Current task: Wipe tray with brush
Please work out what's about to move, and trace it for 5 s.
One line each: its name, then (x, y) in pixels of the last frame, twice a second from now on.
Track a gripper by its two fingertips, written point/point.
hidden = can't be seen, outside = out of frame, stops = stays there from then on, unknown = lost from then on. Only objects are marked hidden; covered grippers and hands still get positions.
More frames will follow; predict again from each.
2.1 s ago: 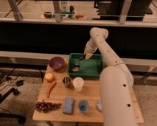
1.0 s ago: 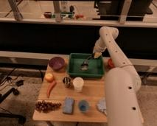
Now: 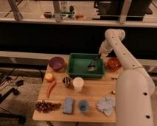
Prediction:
black-handled brush: (94, 63) (95, 61) (93, 59) (84, 56) (81, 57) (80, 60) (81, 63) (85, 64) (90, 64) (93, 62) (92, 61)
robot's right gripper: (101, 57)/(100, 55) (102, 55)/(101, 53) (100, 53)/(100, 51) (92, 51)/(91, 48) (88, 51)/(88, 49) (88, 54)/(87, 52) (88, 56)/(87, 54) (91, 57)/(90, 55) (97, 57)/(96, 55) (101, 56)/(100, 54) (100, 55)/(99, 53)

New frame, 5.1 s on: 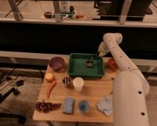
black-handled brush: (92, 61) (88, 58) (82, 56) (80, 58) (80, 61) (82, 63) (87, 63) (92, 63) (96, 63) (93, 60) (86, 57)
robot's right gripper: (99, 54)/(99, 52) (97, 52)/(97, 50) (90, 51)/(89, 49) (85, 52)/(85, 50) (88, 55)/(87, 52) (89, 57)/(88, 54) (95, 57)/(94, 55) (100, 57)/(99, 55) (103, 56)/(102, 54) (99, 53)/(99, 51) (92, 51)/(92, 49)

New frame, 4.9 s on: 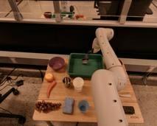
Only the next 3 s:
black-handled brush: (87, 57) (83, 58) (82, 60) stops
robot's right gripper: (94, 51)/(93, 49) (89, 51)/(89, 49) (88, 53)/(87, 51) (89, 54)/(88, 52) (89, 54)/(89, 52) (90, 57)/(87, 49) (91, 59)/(87, 46)

